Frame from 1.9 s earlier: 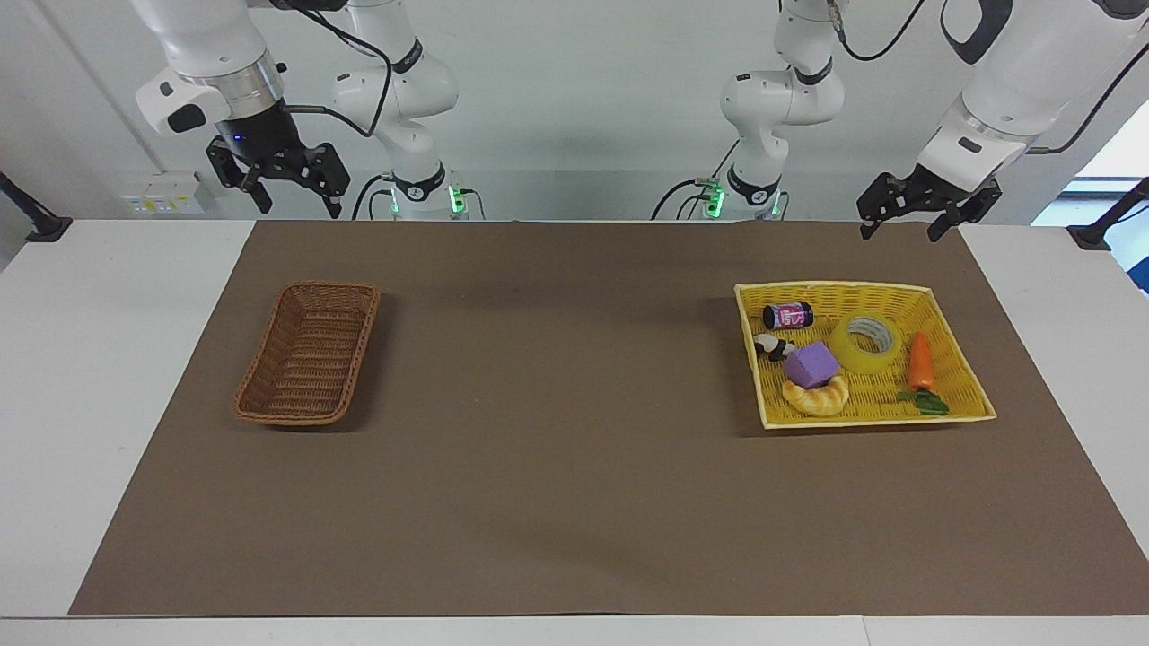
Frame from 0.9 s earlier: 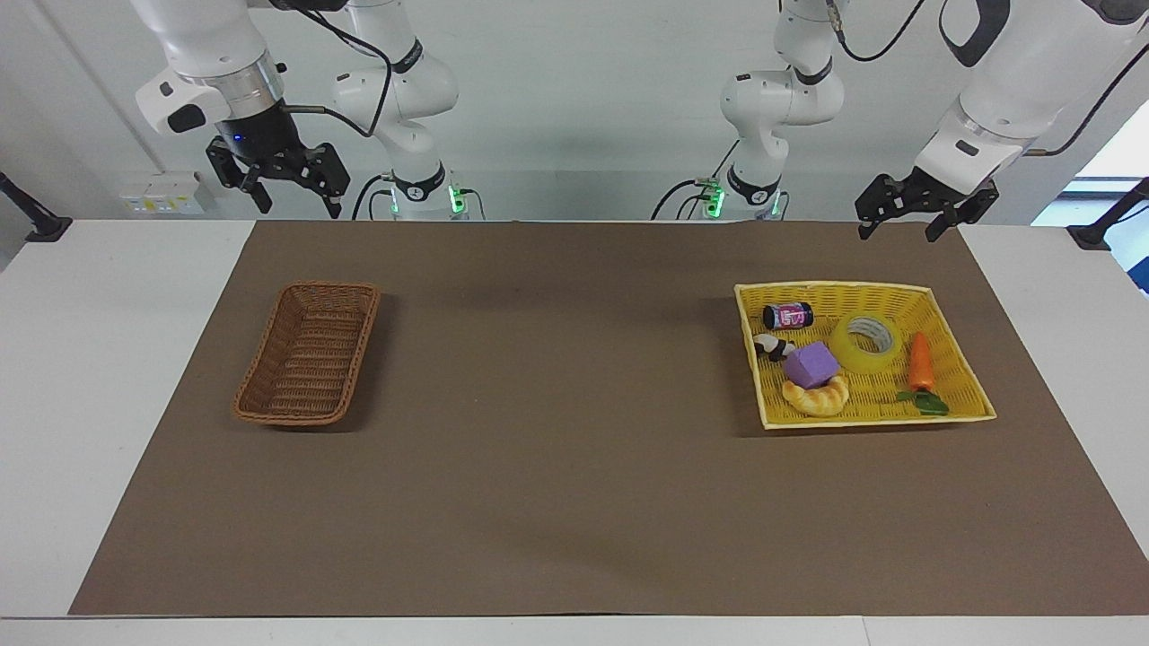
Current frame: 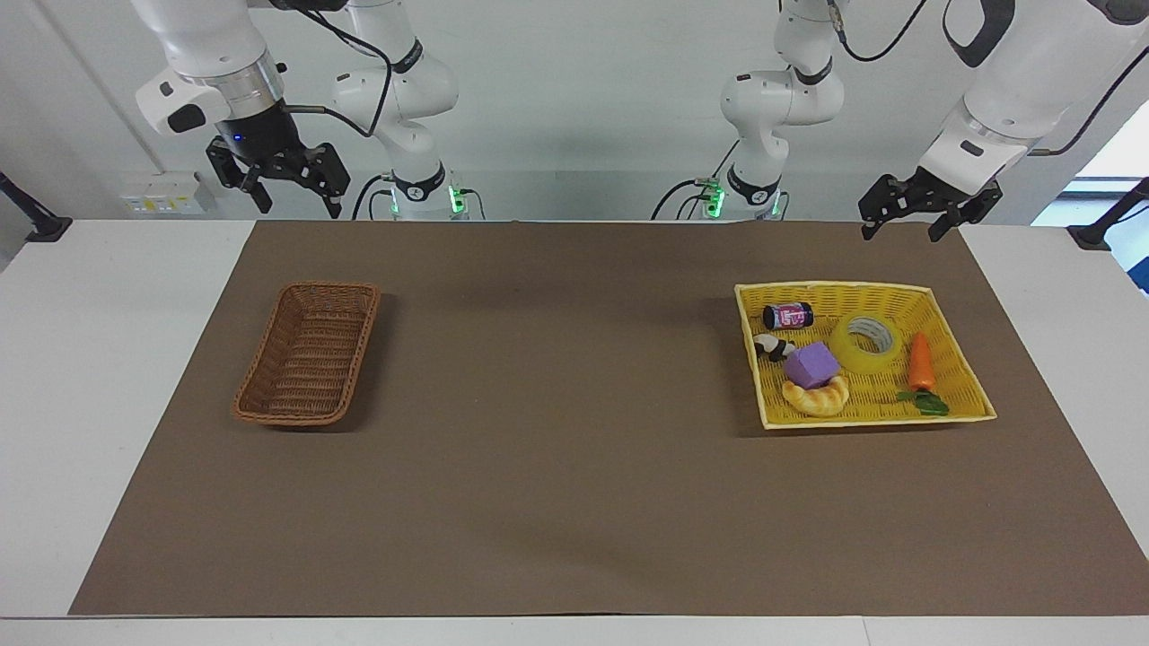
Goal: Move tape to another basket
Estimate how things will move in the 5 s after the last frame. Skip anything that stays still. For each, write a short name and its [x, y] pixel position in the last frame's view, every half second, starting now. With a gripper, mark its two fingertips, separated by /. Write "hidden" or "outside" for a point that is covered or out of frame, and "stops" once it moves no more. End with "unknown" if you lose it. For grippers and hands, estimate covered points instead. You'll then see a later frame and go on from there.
yellow tape roll: [867, 343] [867, 343] [867, 343] [867, 343] [867, 343] [867, 343] [867, 343] [867, 343] [867, 343] [870, 343] [819, 329]
robot's left gripper: [869, 235]/[931, 236] [870, 235]/[932, 236] [865, 235]/[925, 236] [855, 264]/[911, 261] [840, 299]/[889, 292] [839, 318]/[881, 304] [833, 333]/[865, 310] [865, 333]/[892, 308] [864, 352]/[882, 340] [878, 341]/[886, 336] [867, 324]/[878, 321]
robot's right gripper: [270, 208]/[335, 212] [270, 208]/[335, 212] [270, 208]/[335, 212] [270, 208]/[335, 212] [270, 208]/[335, 212] [270, 208]/[335, 212] [270, 208]/[335, 212] [270, 208]/[335, 212] [244, 206]/[306, 214] [237, 207]/[297, 214] [235, 209]/[295, 217]

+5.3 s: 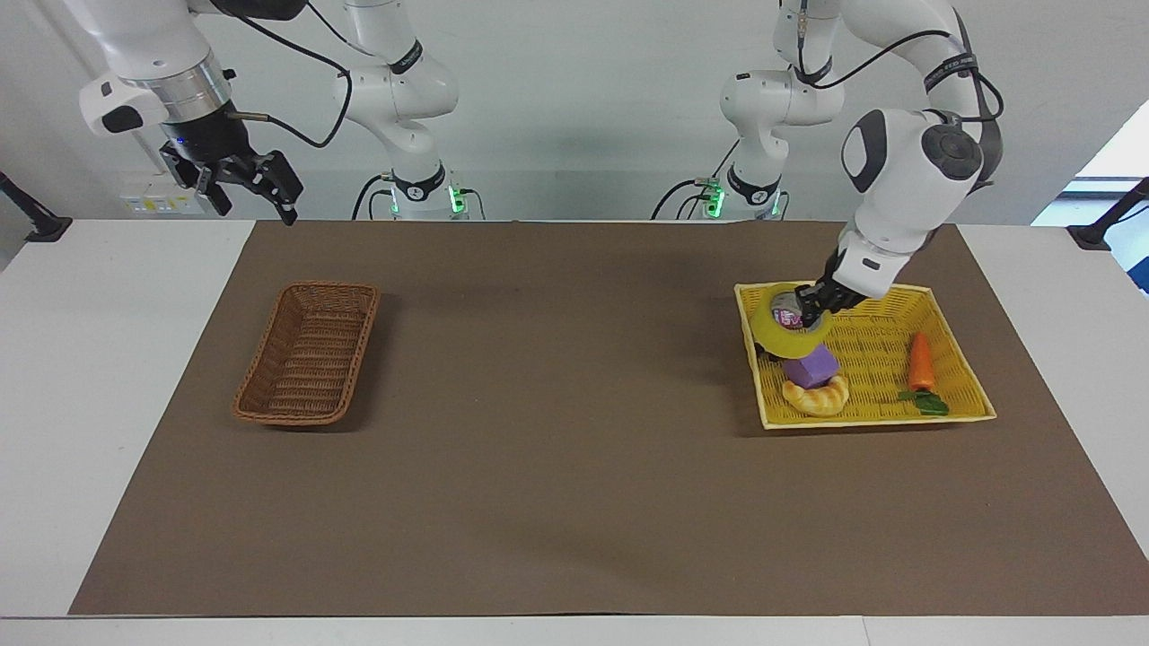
yellow tape roll: [790, 321] [699, 300] [658, 278] [626, 263] [607, 260] [595, 260] [581, 260] [563, 267] [514, 284] [426, 305] [323, 318]
robot's left gripper: [805, 324]/[816, 322] [717, 309]/[728, 310] [669, 287]/[681, 290] [640, 276]/[651, 279] [620, 274]/[632, 278] [609, 274]/[620, 279] [595, 269]/[606, 274] [581, 259]/[614, 273] [621, 276]/[661, 289] [732, 315]/[772, 314] [825, 318]/[878, 316]
robot's right gripper: [228, 210]/[290, 219] [256, 217]/[317, 220] [376, 293]/[433, 281] [479, 294]/[527, 276] [548, 272]/[591, 253] [547, 262]/[588, 243] [566, 260]/[591, 249] [576, 259]/[576, 259] [553, 272]/[553, 272] [425, 310]/[425, 310] [337, 322]/[337, 322]

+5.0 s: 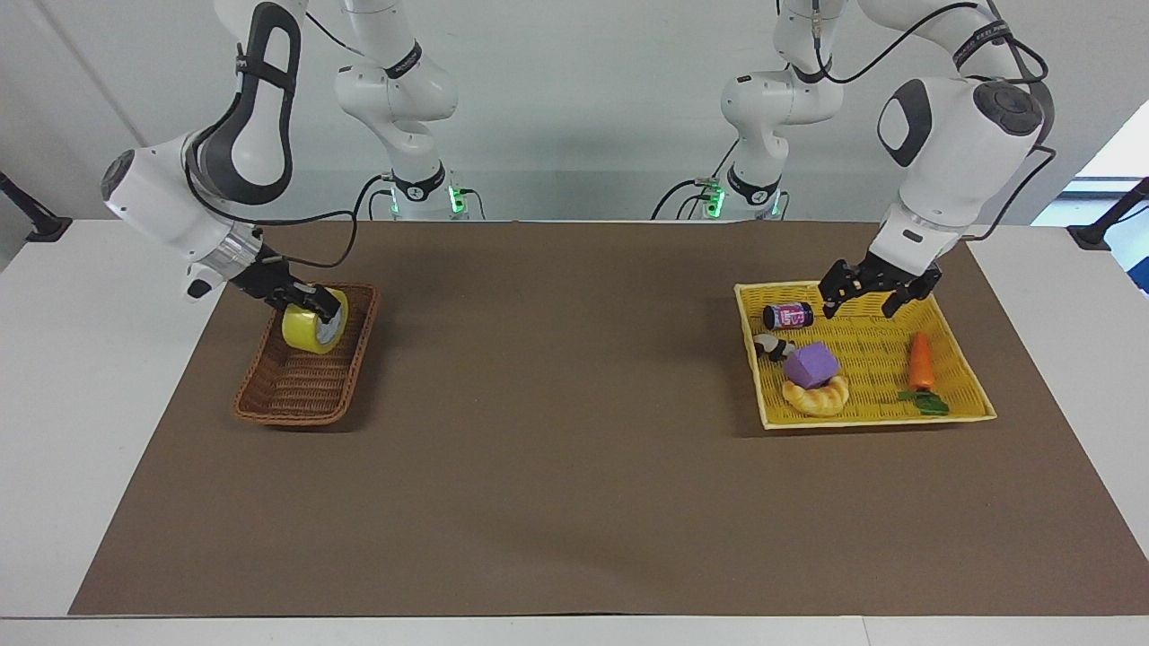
yellow tape roll: [314, 319] [314, 329] [320, 335] [325, 341] [324, 349] stops
robot's left gripper: [830, 315]/[884, 314] [875, 261]/[938, 262] [898, 257]/[960, 255] stops
robot's right gripper: [335, 322]/[335, 322] [332, 331]/[332, 331] [344, 336]/[344, 336] [336, 340]/[350, 340] [282, 334]/[316, 333] [234, 324]/[276, 319] [264, 296]/[320, 296] [286, 237]/[347, 240] [263, 178]/[327, 181] [262, 193]/[326, 197] [261, 199]/[325, 203]

